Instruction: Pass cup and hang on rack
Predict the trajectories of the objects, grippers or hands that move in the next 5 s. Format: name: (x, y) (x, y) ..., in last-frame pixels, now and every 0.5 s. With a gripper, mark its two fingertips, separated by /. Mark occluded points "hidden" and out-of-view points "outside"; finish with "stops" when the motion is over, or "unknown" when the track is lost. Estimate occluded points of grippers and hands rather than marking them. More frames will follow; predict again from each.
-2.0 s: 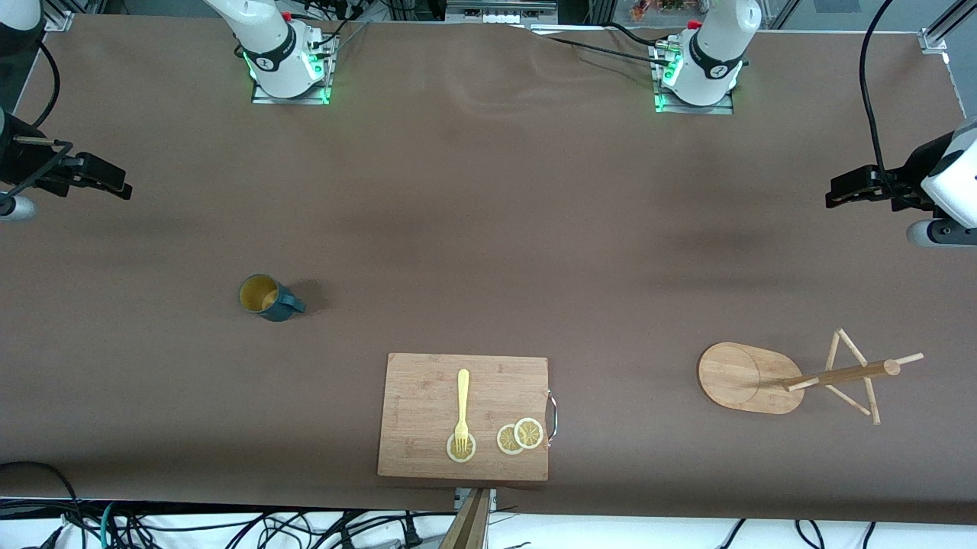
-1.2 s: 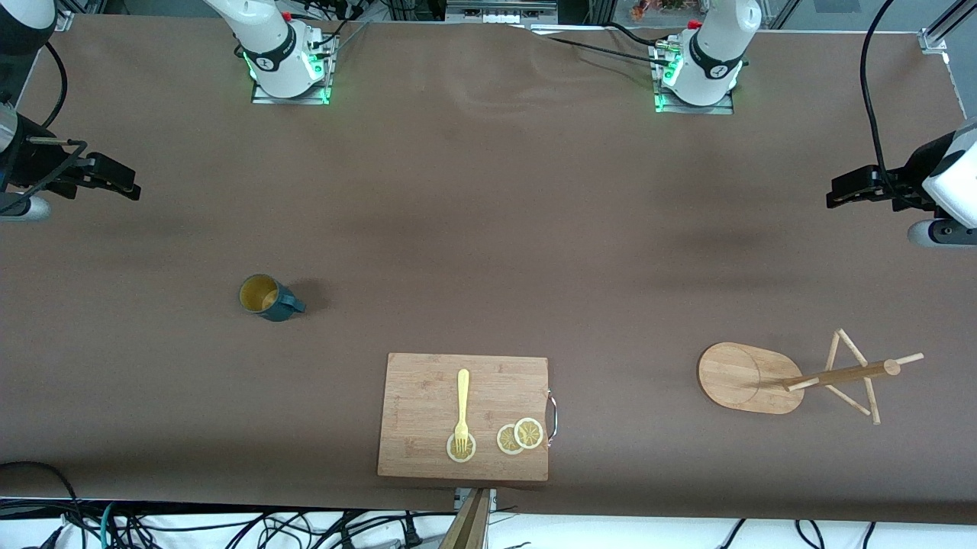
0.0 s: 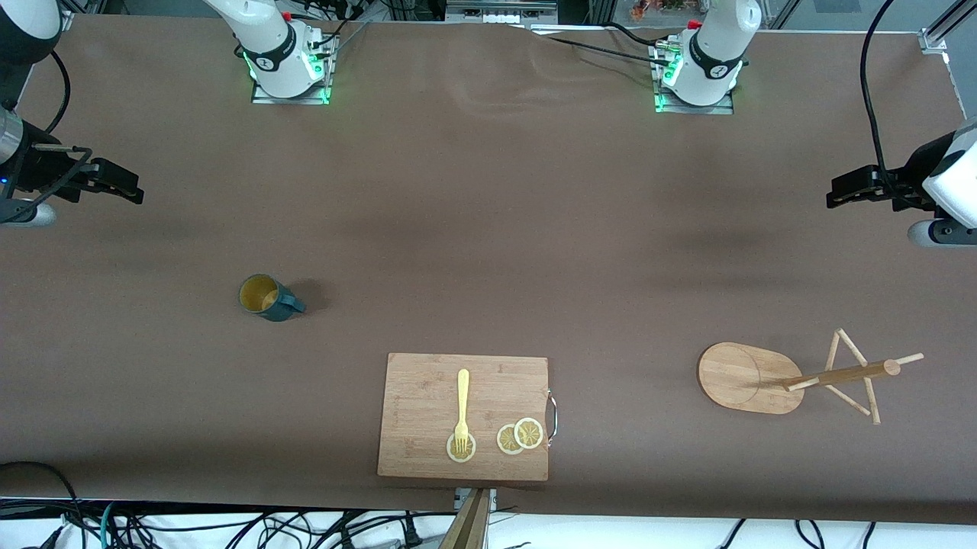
teal mug with yellow interior: (270, 299) (270, 299) (270, 299) (270, 299) (270, 299) (292, 301) (368, 287) (458, 264) (493, 261) stops
robot's right gripper: (80, 196)/(138, 198) (119, 220)/(172, 221) (159, 275)/(206, 280) (217, 291)/(253, 300) (243, 291)/(250, 293) (255, 301)/(257, 302) (341, 285)/(343, 285) (444, 259)/(446, 258) (467, 263)/(469, 262) (467, 263)/(486, 260) (415, 248)/(463, 245)

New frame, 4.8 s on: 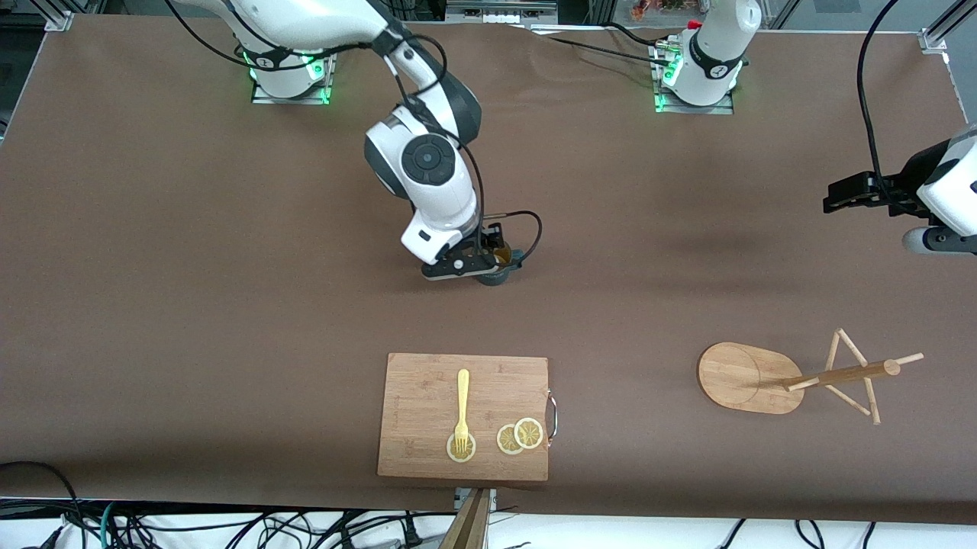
robot's left gripper: (827, 206)/(886, 209) (815, 209)/(873, 213) (762, 211)/(811, 224) (707, 202)/(732, 243) (631, 233)/(636, 279) (577, 234)/(580, 278) (550, 234)/(554, 276) (535, 236)/(540, 275) (528, 235)/(535, 272) (520, 235)/(528, 272) (512, 233)/(520, 270)
robot's right gripper: (449, 257)/(487, 252) (320, 253)/(374, 251) (157, 220)/(217, 223) (51, 200)/(110, 201) (41, 172)/(101, 174) (60, 179)/(117, 178) (65, 185)/(121, 183) (74, 191)/(130, 189) (73, 210)/(130, 207) (87, 228)/(145, 224) (94, 229)/(151, 225)

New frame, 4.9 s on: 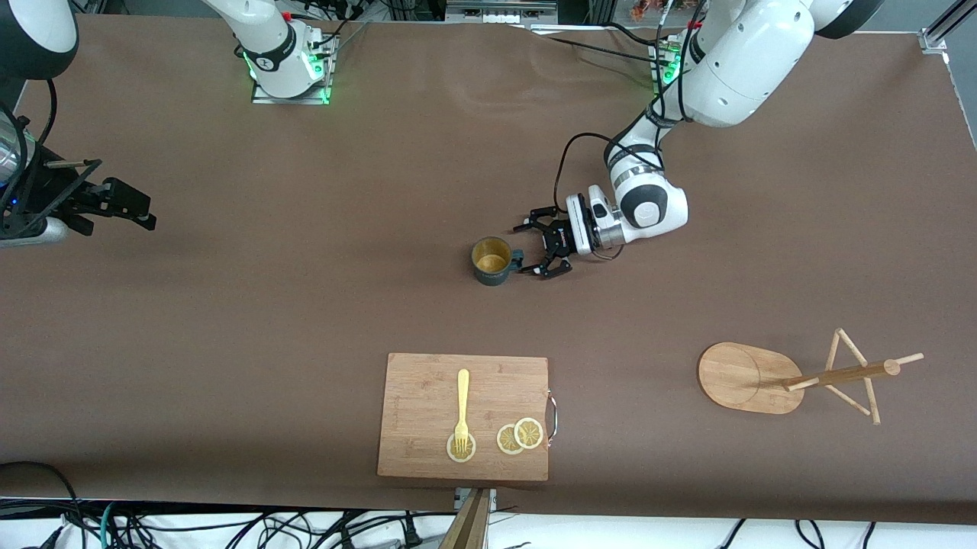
teal mug with yellow interior: (493, 261) (493, 261) (494, 263) (502, 269) (550, 268) (650, 251) (754, 249) (780, 272) (801, 297) (823, 321) (830, 331)
robot's left gripper: (514, 233)/(522, 270) (509, 236)/(517, 272) (507, 252)/(509, 264) (509, 260)/(512, 268) (563, 257)/(564, 267) (672, 224)/(672, 234) (775, 222)/(772, 228) (820, 248)/(814, 250) (828, 271)/(820, 272) (841, 295)/(830, 295) (847, 304)/(835, 304)

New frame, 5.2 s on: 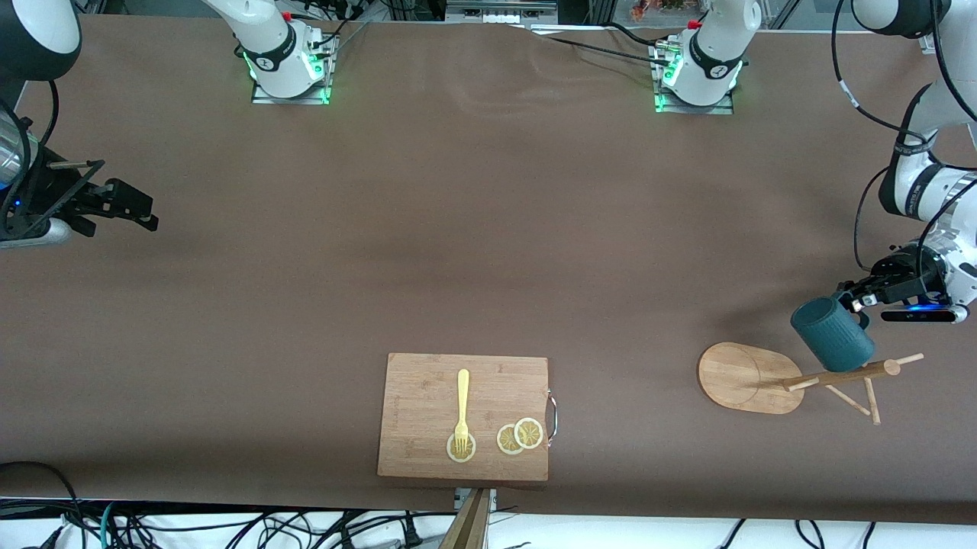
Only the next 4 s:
robot's left gripper: (850, 307)/(838, 307) (850, 315)/(838, 315) (862, 309)/(823, 310) (840, 260)/(804, 265) (849, 219)/(833, 229) (831, 228)/(844, 242) (814, 237)/(855, 249) (845, 223)/(902, 237) (844, 189)/(905, 197)

